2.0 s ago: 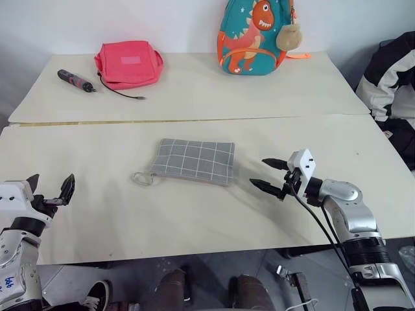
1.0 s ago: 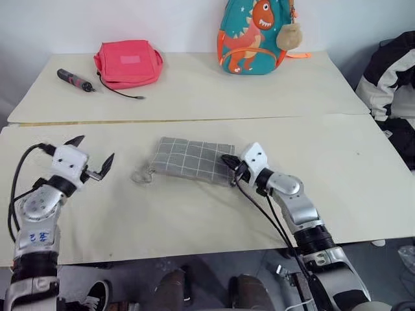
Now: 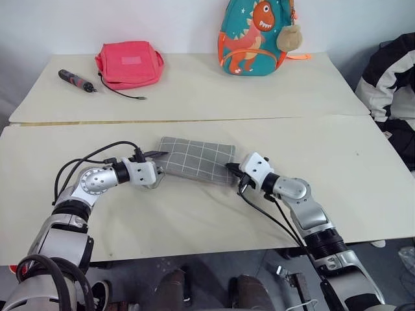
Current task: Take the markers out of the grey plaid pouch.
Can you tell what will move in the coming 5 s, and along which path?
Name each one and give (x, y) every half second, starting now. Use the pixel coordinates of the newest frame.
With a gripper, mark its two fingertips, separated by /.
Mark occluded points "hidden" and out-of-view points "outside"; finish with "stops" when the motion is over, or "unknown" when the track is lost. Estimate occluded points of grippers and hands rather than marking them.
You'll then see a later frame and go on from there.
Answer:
grey plaid pouch: (195, 160) (192, 154) (204, 145) (214, 144) (217, 144) (210, 148) (211, 148) (210, 148) (214, 150) (222, 152) (230, 155)
left gripper: (169, 153)/(165, 170) (166, 155)/(164, 161) (186, 153)/(187, 157) (198, 155)/(200, 159) (201, 156)/(202, 160) (191, 155)/(193, 159) (189, 152)/(190, 156) (186, 149)/(188, 153) (191, 145)/(192, 149) (198, 147)/(199, 153) (206, 152)/(206, 160)
right gripper: (225, 165)/(228, 169) (231, 141)/(224, 155) (214, 179)/(206, 196) (196, 168)/(184, 182) (189, 176)/(187, 179) (235, 159)/(233, 162) (249, 154)/(242, 164) (239, 145)/(232, 162) (202, 158)/(202, 163) (206, 153)/(206, 157) (209, 155)/(208, 161)

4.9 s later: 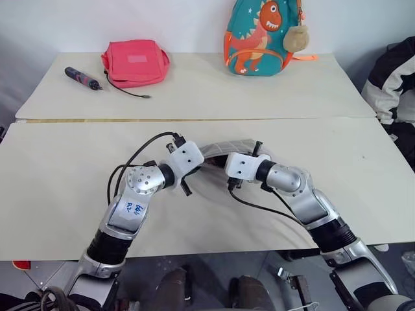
grey plaid pouch: (230, 155) (228, 151) (228, 155) (229, 155) (223, 156) (217, 154) (214, 151) (212, 149) (213, 149) (218, 151) (219, 151)
red and black marker: hidden (224, 155) (223, 156) (222, 158) (227, 159) (243, 145) (276, 151) (291, 165) (279, 165) hidden hidden
left gripper: (206, 152)/(207, 159) (206, 153)/(205, 163) (206, 156)/(205, 166) (204, 156)/(203, 166) (196, 153)/(195, 159) (188, 150)/(187, 155) (184, 149)/(183, 154) (183, 150)/(182, 154) (184, 150)/(183, 154) (189, 150)/(188, 156) (193, 152)/(192, 159)
right gripper: (207, 156)/(207, 161) (216, 148)/(211, 159) (212, 151)/(209, 161) (211, 154)/(209, 160) (211, 154)/(211, 160) (225, 138)/(222, 147) (260, 144)/(256, 153) (288, 152)/(279, 163) (265, 137)/(253, 154) (211, 154)/(210, 159) (211, 151)/(209, 159)

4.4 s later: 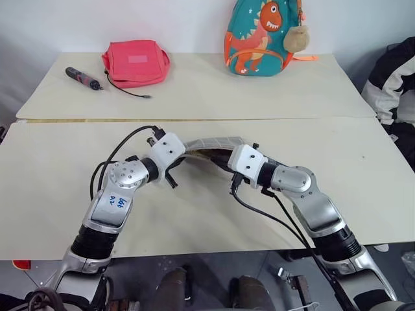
grey plaid pouch: (217, 151) (219, 151) (220, 151) (221, 151) (221, 153) (223, 151) (223, 151) (214, 149) (198, 148) (199, 152) (174, 145)
red and black marker: hidden hidden hidden hidden hidden hidden hidden hidden (279, 165) (278, 167) (273, 179)
green highlighter: hidden hidden hidden hidden hidden hidden (209, 154) (220, 142) (279, 131) hidden (299, 154)
left gripper: (189, 150)/(187, 155) (192, 151)/(191, 158) (196, 153)/(195, 161) (198, 155)/(198, 163) (199, 155)/(200, 164) (198, 153)/(198, 161) (195, 150)/(195, 156) (187, 149)/(186, 154) (167, 150)/(167, 155) (167, 153)/(166, 158) (142, 148)/(142, 154)
right gripper: (211, 154)/(210, 159) (211, 152)/(209, 159) (210, 149)/(208, 159) (208, 147)/(206, 159) (208, 149)/(205, 160) (207, 150)/(206, 157) (201, 148)/(199, 156) (215, 128)/(209, 137) (272, 121)/(266, 129) (279, 134)/(269, 148) (257, 132)/(244, 152)

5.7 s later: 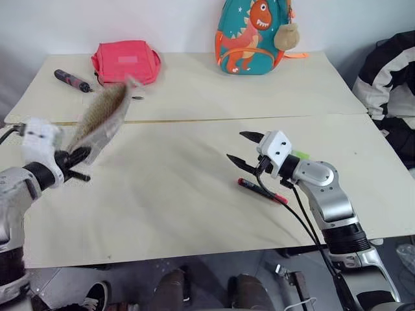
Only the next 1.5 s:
grey plaid pouch: (101, 121) (106, 150) (108, 156) (109, 161)
red and black marker: (263, 191) (257, 200) stops
left gripper: (88, 146)/(91, 150) (90, 165)/(91, 169) (91, 175)/(102, 192) (98, 195)/(117, 222)
right gripper: (239, 133)/(226, 154) (236, 144)/(225, 166) (245, 144)/(234, 165) (255, 144)/(244, 164)

